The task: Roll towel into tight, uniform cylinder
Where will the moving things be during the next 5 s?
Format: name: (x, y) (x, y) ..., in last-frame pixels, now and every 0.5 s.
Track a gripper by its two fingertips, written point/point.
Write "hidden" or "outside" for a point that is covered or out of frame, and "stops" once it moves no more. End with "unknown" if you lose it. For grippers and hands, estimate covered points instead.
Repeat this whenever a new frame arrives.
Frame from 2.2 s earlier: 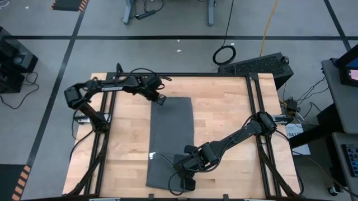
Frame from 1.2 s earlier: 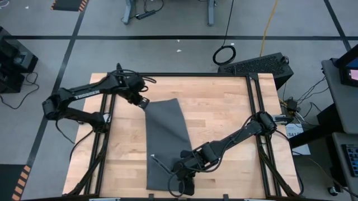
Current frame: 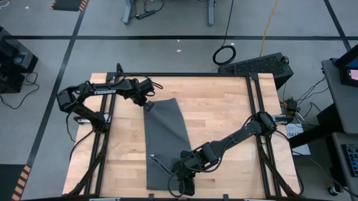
robot's left gripper: (142, 102)/(142, 102) (139, 97)/(145, 102) (157, 95)/(159, 100) (161, 102)/(162, 107) (162, 104)/(162, 105) (161, 101)/(161, 101) (160, 100)/(160, 100) (152, 96)/(152, 99) (137, 115)/(141, 117) (138, 126)/(143, 126) (142, 130)/(148, 130)
robot's right gripper: (179, 180)/(179, 180) (179, 180)/(179, 180) (178, 181)/(178, 181) (178, 180)/(178, 180) (178, 180)/(178, 180) (180, 185)/(180, 185) (181, 190)/(181, 190) (180, 190)/(180, 190) (180, 188)/(180, 188) stops

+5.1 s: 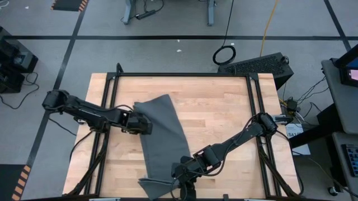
grey towel: (163, 146) (163, 146) (162, 145) (161, 143) (159, 141) (157, 141) (154, 142) (154, 142) (154, 143) stops
robot's left gripper: (142, 132)/(148, 132) (145, 135)/(149, 136) (148, 132)/(148, 132) (151, 122)/(151, 122) (141, 117)/(141, 117) (133, 120)/(133, 120) (129, 120)/(129, 120) (122, 120)/(129, 122) (124, 108)/(130, 110) (117, 103)/(122, 106) (119, 104)/(123, 108)
robot's right gripper: (179, 187)/(179, 187) (179, 187)/(179, 187) (179, 187)/(179, 187) (175, 186)/(175, 186) (173, 184)/(173, 184) (175, 183)/(175, 183) (175, 183)/(175, 183) (177, 186)/(177, 186) (179, 187)/(179, 187) (183, 188)/(183, 188) (187, 188)/(187, 188)

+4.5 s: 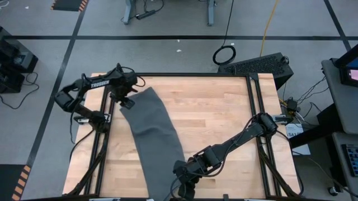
grey towel: (156, 145) (157, 145) (157, 145) (157, 145) (159, 144) (163, 142) (166, 140) stops
robot's left gripper: (117, 103)/(122, 106) (119, 104)/(123, 108) (121, 106)/(124, 108) (120, 106)/(125, 109) (123, 107)/(128, 110) (127, 106)/(128, 106) (130, 97)/(132, 98) (125, 100)/(129, 102) (127, 102)/(130, 104) (127, 98)/(127, 98) (127, 103)/(131, 105)
robot's right gripper: (183, 188)/(183, 188) (187, 188)/(187, 188) (189, 187)/(189, 187) (189, 187)/(189, 187) (188, 186)/(188, 186) (190, 185)/(190, 185) (203, 177)/(203, 177) stops

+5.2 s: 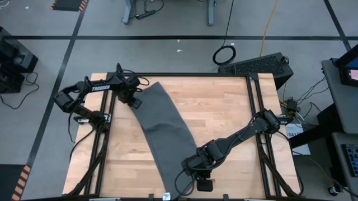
grey towel: (167, 140) (166, 138) (166, 137) (165, 137) (164, 137) (162, 135) (160, 130) stops
robot's left gripper: (127, 103)/(132, 105) (130, 100)/(130, 101) (131, 93)/(131, 93) (127, 92)/(129, 93) (135, 93)/(139, 94) (135, 99)/(139, 101) (135, 88)/(139, 90) (142, 100)/(145, 102) (148, 133)/(149, 135) (154, 160)/(155, 164) (159, 168)/(159, 176)
robot's right gripper: (201, 177)/(201, 177) (201, 177)/(201, 177) (199, 178)/(199, 178) (199, 178)/(199, 178) (197, 175)/(197, 175) (196, 174)/(196, 174) (188, 170)/(188, 170) (181, 166)/(181, 166) (180, 163)/(180, 163) (185, 170)/(185, 170) (183, 172)/(183, 172)

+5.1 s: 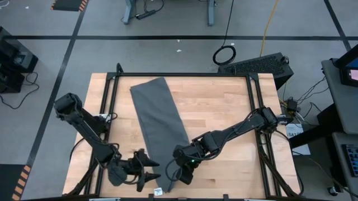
robot's left gripper: (160, 165)/(161, 176) (169, 167)/(172, 183) (167, 157)/(174, 169) (154, 165)/(157, 176) (145, 154)/(150, 164) (153, 149)/(158, 159) (161, 159)/(167, 169) (166, 145)/(177, 155) (168, 148)/(174, 154) (165, 168)/(167, 170) (168, 188)/(166, 197)
robot's right gripper: (183, 171)/(183, 171) (177, 166)/(177, 166) (176, 164)/(176, 164) (176, 164)/(176, 164) (175, 163)/(175, 163) (169, 154)/(169, 154) (171, 146)/(171, 146) (170, 141)/(170, 141) (175, 149)/(175, 149) (182, 160)/(182, 160) (180, 160)/(180, 160)

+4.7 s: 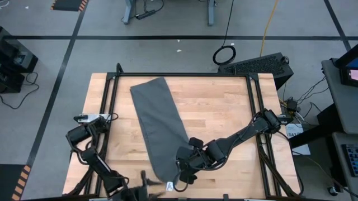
robot's left gripper: (165, 184)/(166, 192) (169, 181)/(168, 189) (168, 173)/(165, 182) (166, 174)/(165, 175) (141, 171)/(141, 172) (143, 176)/(145, 186) (163, 158)/(171, 169) (159, 167)/(166, 179) (169, 184)/(167, 196) (160, 183)/(159, 192) (158, 176)/(159, 184)
robot's right gripper: (182, 161)/(182, 161) (180, 160)/(180, 160) (180, 160)/(180, 160) (176, 166)/(176, 166) (170, 171)/(170, 171) (167, 162)/(167, 162) (166, 157)/(166, 157) (168, 157)/(168, 157) (165, 157)/(165, 157) (165, 155)/(165, 155) (161, 155)/(161, 155)

